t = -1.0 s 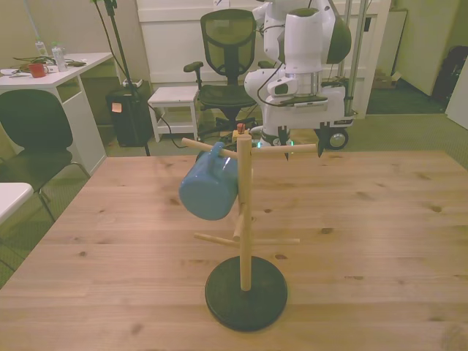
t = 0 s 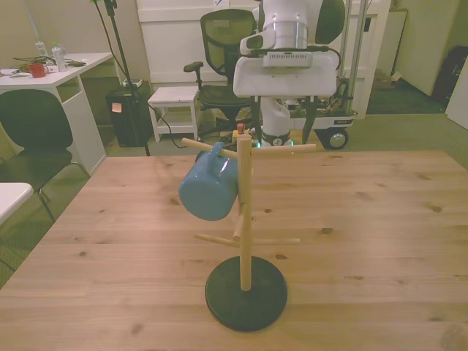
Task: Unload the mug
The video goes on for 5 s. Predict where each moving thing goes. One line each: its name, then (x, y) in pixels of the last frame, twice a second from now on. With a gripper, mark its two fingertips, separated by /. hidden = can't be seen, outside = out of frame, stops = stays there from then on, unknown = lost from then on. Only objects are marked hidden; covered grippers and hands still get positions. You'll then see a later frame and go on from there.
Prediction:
wooden mug tree: (246, 241) (246, 241) (246, 241) (246, 241) (246, 241) (246, 241) (246, 241) (246, 241) (243, 244) (238, 247) (238, 248)
gripper: (263, 143)/(303, 143) (238, 130)/(281, 132) (199, 143)/(243, 145) (181, 149)/(228, 152) (177, 165)/(224, 169) (172, 174)/(219, 182) (164, 175)/(211, 183) (171, 176)/(202, 181) (182, 177)/(195, 179) (191, 173)/(192, 173) (198, 158)/(199, 158)

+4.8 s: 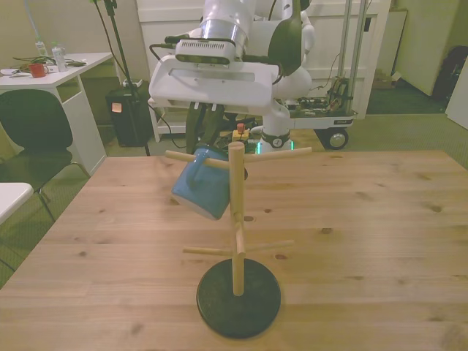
blue mug: (207, 182) (205, 172) (203, 161) (177, 152) (156, 148) (173, 161) (186, 182) (184, 190) (182, 196) stops
gripper: (196, 165)/(197, 165) (202, 150)/(203, 150) (198, 138)/(199, 138) (175, 127)/(176, 127) (126, 124)/(127, 124) (169, 146)/(170, 146) (174, 174)/(174, 174) (173, 183)/(173, 183) (172, 185)/(173, 186) (173, 186)/(173, 186) (172, 182)/(178, 182)

